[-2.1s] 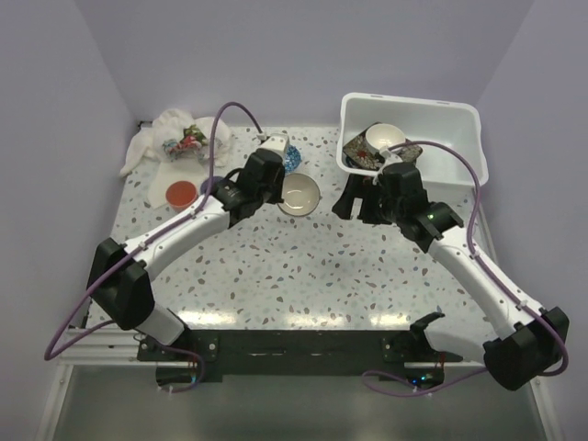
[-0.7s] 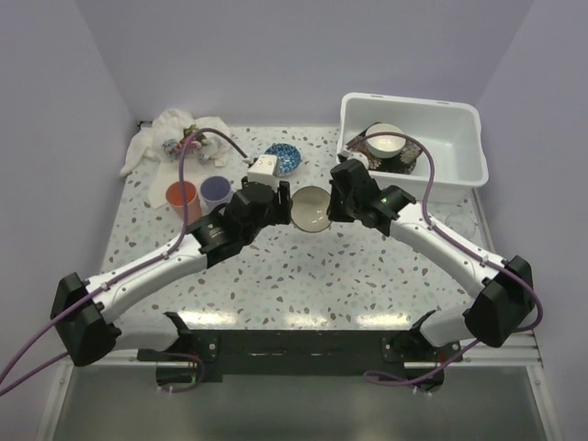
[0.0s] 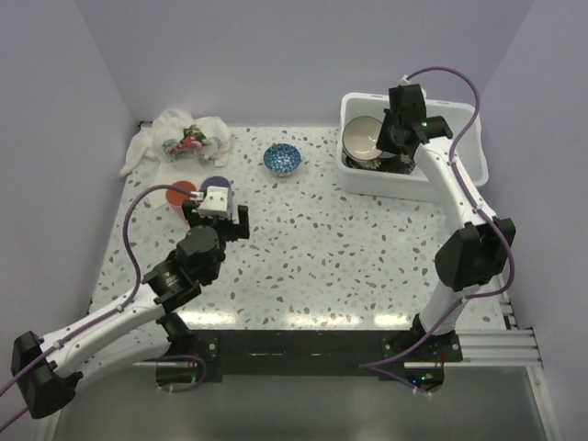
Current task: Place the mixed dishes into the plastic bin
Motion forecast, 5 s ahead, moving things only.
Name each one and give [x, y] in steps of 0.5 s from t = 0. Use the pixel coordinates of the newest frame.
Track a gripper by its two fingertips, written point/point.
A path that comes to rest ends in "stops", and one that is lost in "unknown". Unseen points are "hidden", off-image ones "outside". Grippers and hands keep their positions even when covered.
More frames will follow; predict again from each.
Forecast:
cream bowl with dark exterior: [364, 138] [380, 133] [384, 131] [384, 133] [384, 135] [384, 136] [386, 132] [388, 129] [388, 132] stops
robot's left gripper: [210, 202]/[244, 206] [212, 203]/[245, 209] [213, 203]/[246, 208] [214, 203]/[247, 209] [215, 203]/[247, 209] [216, 203]/[248, 210] [217, 204]/[248, 211] [218, 204]/[249, 211] stops
robot's right gripper: [384, 146]/[385, 146] [400, 140]/[401, 140] [403, 140]/[403, 140] [401, 139]/[405, 140] [400, 139]/[406, 141] [399, 136]/[410, 143] [403, 141]/[404, 141] [405, 139]/[405, 139] [405, 141]/[406, 141] [403, 144]/[405, 145] [397, 135]/[411, 143]

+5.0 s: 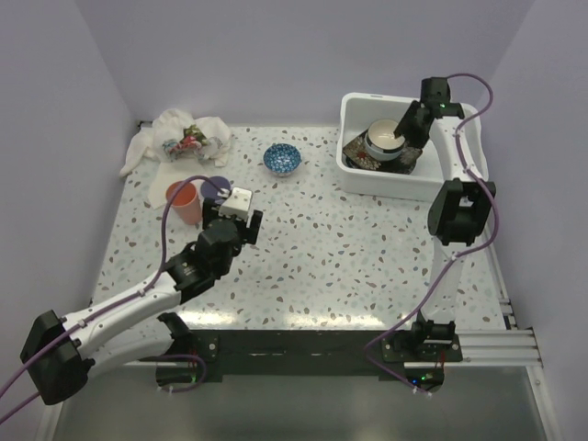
blue patterned bowl: [282, 159] [282, 159] [282, 159] [282, 159] [282, 159] [285, 172] [290, 190] [295, 209] [295, 222] [294, 231] [302, 225]
robot's left gripper: [222, 207]/[252, 215] [237, 189]/[268, 196] [258, 157]/[288, 160] [252, 162]/[276, 158] [252, 169]/[268, 164] [267, 165]/[268, 165] [263, 178]/[263, 177] [275, 200]/[275, 200] [279, 222]/[279, 222] [276, 226]/[276, 226] [275, 226]/[275, 226]
robot's right gripper: [398, 136]/[409, 143] [406, 116]/[435, 131] [396, 168]/[423, 179] [383, 184]/[410, 190] [378, 196]/[405, 201] [376, 201]/[404, 206] [368, 210]/[395, 215] [344, 219]/[372, 223] [309, 238]/[338, 238] [306, 234]/[321, 236] [313, 236]/[314, 236]

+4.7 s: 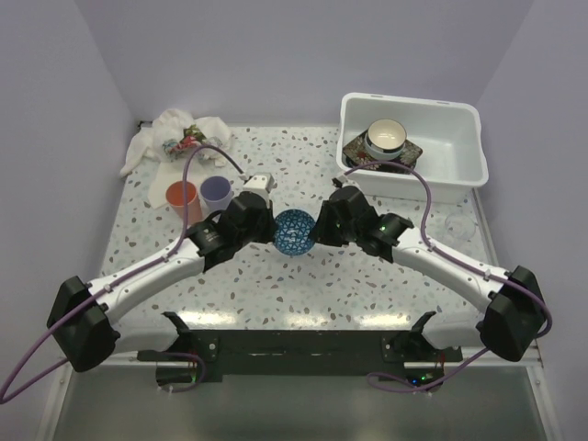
blue patterned bowl: [294, 232] [307, 220] [324, 199] [363, 144] [386, 130] [385, 130] [386, 131] stops
robot's left gripper: [275, 226]/[276, 226] [266, 220]/[280, 221] [214, 208]/[247, 210] [196, 214]/[231, 216] [196, 216]/[231, 217] [193, 214]/[228, 215] [194, 214]/[229, 215] stops
robot's right gripper: [310, 236]/[315, 236] [316, 235]/[317, 235] [343, 205]/[344, 205] [383, 149]/[383, 149] [403, 138]/[403, 138] [401, 139]/[402, 139] [400, 138]/[402, 140] [398, 135]/[405, 140] [411, 137]/[413, 139] [405, 135]/[410, 139] [394, 135]/[417, 150]

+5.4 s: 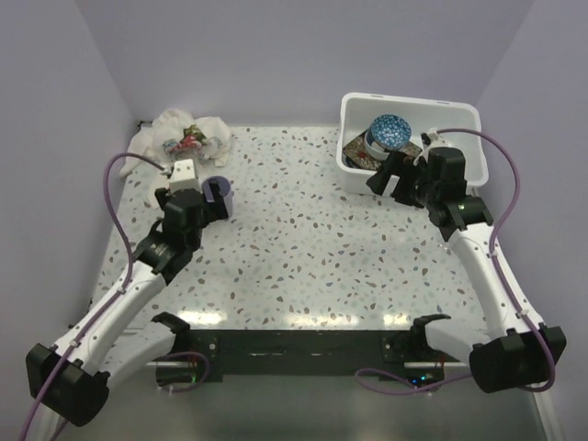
orange plastic cup: hidden [184, 201] [185, 202] [176, 190] [208, 151] [295, 192] [315, 206] [320, 208] [336, 181] [405, 144] [439, 140]
robot's left gripper: [184, 202]/[218, 197] [152, 209]/[181, 196] [161, 206]/[169, 201] [155, 191]/[155, 191] [183, 144]/[183, 144] [279, 184]/[279, 184] [303, 196]/[303, 197] [306, 198]/[306, 198] [264, 184]/[299, 191] [211, 199]/[247, 203] [211, 197]/[246, 201]
robot's right gripper: [369, 182]/[396, 190] [369, 205]/[397, 210] [369, 212]/[398, 216] [366, 211]/[394, 214] [364, 199]/[392, 200] [353, 195]/[380, 196] [330, 206]/[356, 204] [331, 211]/[335, 211] [340, 191]/[341, 191] [421, 146]/[422, 147] [462, 146]/[463, 147]

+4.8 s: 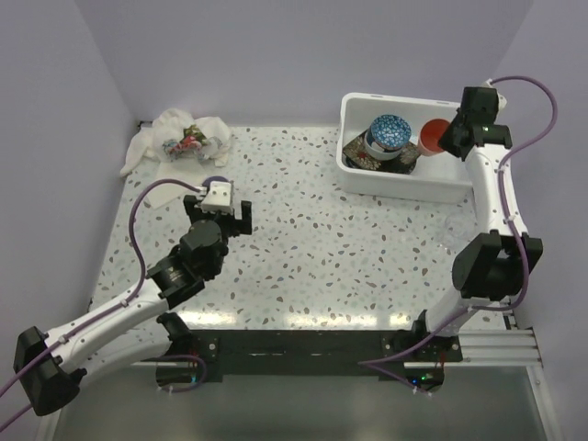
orange plastic cup: [435, 137] [445, 144] [452, 146] [449, 143] [445, 142] [442, 142] [440, 141] [439, 136] stops
robot's left gripper: [210, 198]/[245, 202] [214, 199]/[249, 204] [217, 199]/[251, 205] [220, 200]/[253, 206] [221, 201]/[253, 208] [221, 201]/[254, 208] [222, 201]/[254, 209] [223, 201]/[255, 209] [224, 202]/[256, 210] [223, 201]/[255, 209] [209, 198]/[242, 201]
robot's right gripper: [448, 146]/[449, 147] [467, 151]/[468, 152] [462, 155]/[462, 156] [457, 150]/[459, 152] [452, 139]/[459, 148] [454, 139]/[459, 148] [455, 127]/[460, 136] [448, 126]/[454, 138] [444, 121]/[453, 138] [447, 126]/[458, 149] [433, 144]/[448, 165]

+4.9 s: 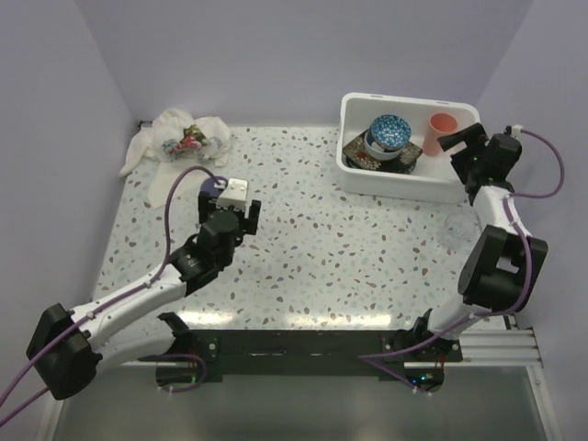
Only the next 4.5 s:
purple plastic cup: [217, 198] [217, 198] [218, 198] [230, 198] [258, 199] [288, 204] [298, 207] [304, 200] stops
robot's left gripper: [216, 200]/[249, 206] [184, 186]/[215, 179] [190, 198]/[204, 192] [205, 195]/[205, 195] [246, 190]/[246, 190] [273, 193]/[273, 193] [285, 195]/[285, 195] [290, 188]/[290, 188] [296, 191]/[296, 192] [281, 184]/[302, 188]
robot's right gripper: [440, 139]/[453, 161] [377, 176]/[398, 187] [372, 200]/[397, 206] [367, 211]/[392, 215] [349, 221]/[375, 217] [320, 225]/[344, 209] [301, 229]/[319, 202] [296, 220]/[316, 192] stops

